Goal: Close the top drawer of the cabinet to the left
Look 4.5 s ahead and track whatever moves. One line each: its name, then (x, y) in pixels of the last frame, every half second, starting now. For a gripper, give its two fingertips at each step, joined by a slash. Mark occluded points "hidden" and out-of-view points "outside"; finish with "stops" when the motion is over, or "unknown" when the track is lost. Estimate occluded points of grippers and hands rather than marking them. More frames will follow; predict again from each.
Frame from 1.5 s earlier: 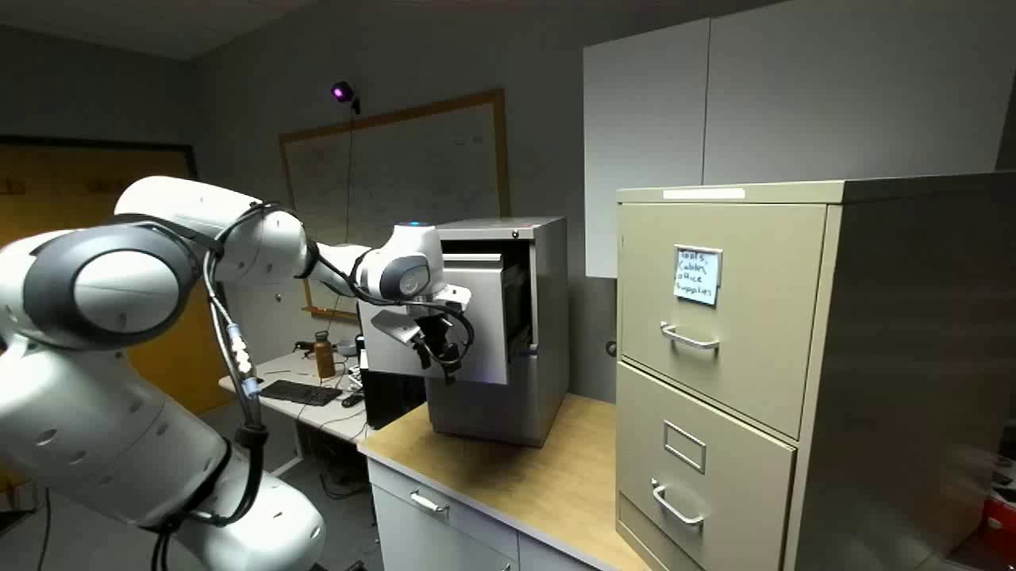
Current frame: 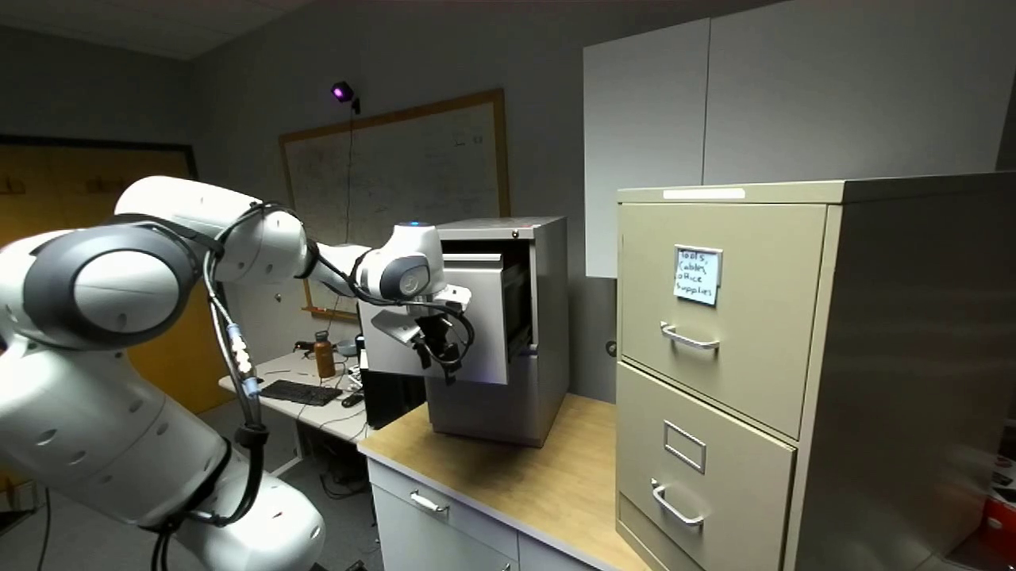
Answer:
gray cabinet drawer: (441, 317) (441, 317) (441, 317) (441, 317) (444, 315) (451, 310) (460, 302) (468, 296) stops
gripper: (451, 383)/(428, 368) (453, 381)/(430, 367) (453, 376)/(436, 366) (449, 360)/(447, 358) (446, 332)/(446, 332) (448, 315)/(448, 315) (451, 300)/(451, 300) (438, 283)/(438, 283) (427, 290)/(427, 290) (431, 290)/(431, 290)

